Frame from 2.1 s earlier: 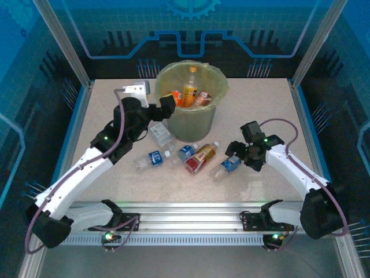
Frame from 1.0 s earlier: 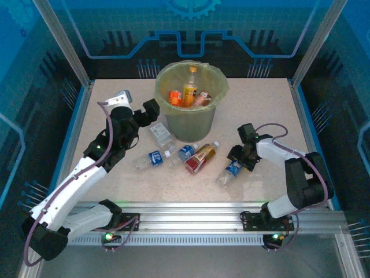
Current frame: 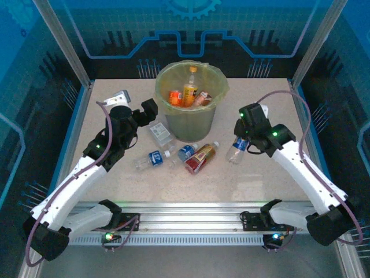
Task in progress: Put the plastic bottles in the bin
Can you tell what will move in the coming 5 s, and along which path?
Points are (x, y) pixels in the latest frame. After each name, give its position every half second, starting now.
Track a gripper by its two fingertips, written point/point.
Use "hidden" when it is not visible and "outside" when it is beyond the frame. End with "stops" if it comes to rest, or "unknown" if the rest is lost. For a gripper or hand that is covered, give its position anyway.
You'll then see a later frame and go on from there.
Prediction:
clear bottle with blue cap and blue label: (239, 145) (235, 85) (193, 61) (187, 74) (181, 86) (179, 91) stops
robot's left gripper: (130, 109)/(150, 101) (130, 110)/(150, 102) (131, 111)/(151, 103) (131, 113)/(150, 105) (131, 114)/(150, 105) (131, 114)/(150, 105) (131, 114)/(151, 106) (130, 136)/(149, 125) (138, 164)/(149, 147) (146, 171)/(155, 153) (144, 170)/(150, 150)
robot's right gripper: (241, 127)/(253, 130) (229, 76)/(243, 76) (186, 53)/(198, 49) (173, 68)/(183, 65) (174, 81)/(183, 79) (170, 85)/(187, 83) (175, 73)/(196, 71) (190, 81)/(213, 78) (208, 100)/(231, 98) (211, 103)/(234, 102) (212, 105)/(236, 105)

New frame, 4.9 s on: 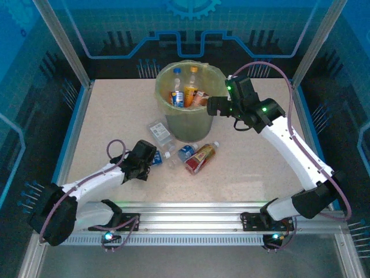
clear bottle with white cap and blue label: (151, 159) (151, 157) (150, 161) (142, 152) (133, 131) (150, 88) (182, 68) (190, 78) (193, 92) (193, 98) (193, 100)
robot's left gripper: (145, 170)/(152, 151) (143, 168)/(148, 148) (143, 168)/(148, 152) (139, 159)/(142, 148) (125, 134)/(131, 124) (138, 84)/(149, 79) (179, 57)/(192, 59) (186, 70)/(198, 78) (190, 83)/(203, 94) (191, 83)/(207, 97) (163, 67)/(187, 76)
robot's right gripper: (213, 104)/(236, 104) (212, 105)/(236, 105) (212, 105)/(235, 105) (211, 106)/(234, 106) (214, 111)/(237, 111) (222, 114)/(246, 115) (233, 118)/(257, 122) (234, 121)/(258, 125) (234, 122)/(258, 126) (234, 124)/(258, 129) (227, 140)/(250, 145)

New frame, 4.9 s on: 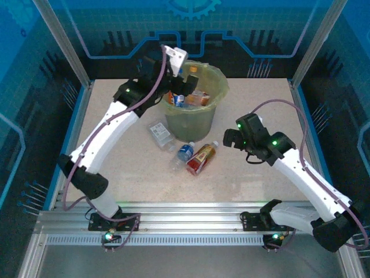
bottle with red and gold label: (202, 159) (202, 159) (202, 159) (202, 159) (203, 159) (205, 158) (212, 158) (216, 155) (226, 134) (220, 94) (200, 75)
robot's left gripper: (171, 67)/(193, 78) (135, 88)/(161, 89) (121, 109)/(145, 103) (119, 108)/(143, 101) (119, 108)/(142, 101) (119, 109)/(142, 102) (119, 109)/(142, 102) (119, 109)/(142, 102) (118, 109)/(141, 102) (124, 110)/(146, 104) (128, 111)/(150, 105)
robot's right gripper: (230, 137)/(252, 142) (214, 150)/(235, 156) (203, 150)/(222, 157) (197, 150)/(216, 157) (197, 153)/(215, 158) (200, 153)/(215, 157) (205, 157)/(222, 161) (209, 158)/(221, 160) (218, 135)/(231, 136) (215, 88)/(230, 89) (188, 66)/(201, 68)

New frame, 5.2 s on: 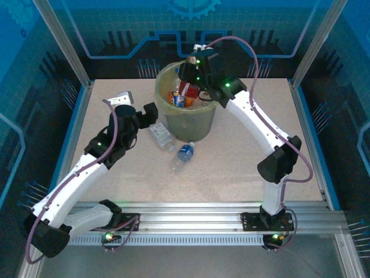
bottle with red and gold label: (191, 74) (190, 88) (188, 94) stops
square clear bottle with white label: (162, 136) (162, 136) (162, 136) (162, 136) (162, 136) (163, 137) (162, 137) (158, 137) (156, 137) (157, 137) (154, 134)
robot's left gripper: (129, 111)/(151, 105) (130, 111)/(152, 105) (130, 112)/(152, 106) (123, 120)/(143, 110) (134, 135)/(150, 123) (145, 144)/(160, 133) (145, 147)/(160, 136) (134, 148)/(149, 136) (141, 135)/(157, 124) (144, 134)/(160, 125) (144, 139)/(161, 130)
robot's right gripper: (183, 69)/(196, 72) (182, 80)/(201, 84) (189, 80)/(208, 82) (194, 82)/(218, 81) (214, 104)/(239, 103) (220, 111)/(244, 112) stops

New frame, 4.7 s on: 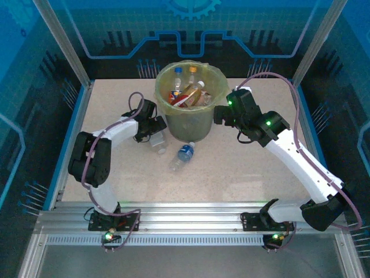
square clear bottle with white label: (157, 137) (152, 133) (147, 129) (142, 125) (155, 102) (168, 80) (175, 74) (176, 81) (176, 79) (180, 76) (184, 72)
robot's left gripper: (144, 136)/(161, 127) (144, 139)/(160, 131) (143, 138)/(157, 131) (130, 125)/(146, 118) (126, 78)/(145, 75) (160, 59)/(177, 61) (165, 71)/(181, 67) (166, 82)/(184, 74) (162, 80)/(181, 71) (165, 72)/(185, 64) (168, 72)/(188, 65)
robot's right gripper: (221, 112)/(245, 113) (221, 112)/(245, 113) (221, 113)/(245, 114) (227, 113)/(252, 114) (229, 115)/(254, 116) (229, 115)/(254, 117) (228, 117)/(253, 119) (227, 118)/(252, 120) (227, 118)/(252, 119) (227, 118)/(251, 119) (222, 118)/(246, 119)

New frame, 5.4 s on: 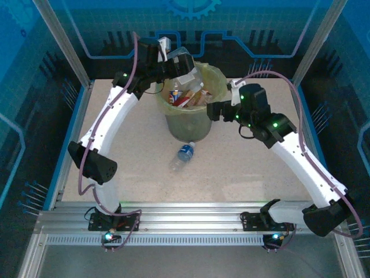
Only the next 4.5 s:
square clear bottle with white label: (186, 70) (185, 71) (188, 76) (194, 79) (190, 83) (186, 85) (195, 83) (192, 88) (189, 93) (188, 94)
robot's left gripper: (173, 69)/(191, 63) (174, 71)/(189, 63) (176, 74)/(190, 66) (167, 74)/(182, 65) (153, 75)/(171, 66) (152, 78)/(170, 69) (151, 79)/(169, 70) (150, 79)/(168, 70) (147, 80)/(166, 71) (146, 83)/(164, 74)
robot's right gripper: (211, 106)/(233, 102) (188, 80)/(205, 70) (185, 75)/(197, 68) (188, 76)/(202, 71) (181, 79)/(194, 76) (172, 80)/(186, 76) (186, 76)/(202, 74) (172, 80)/(189, 75) (171, 80)/(183, 75) (184, 77)/(198, 71)

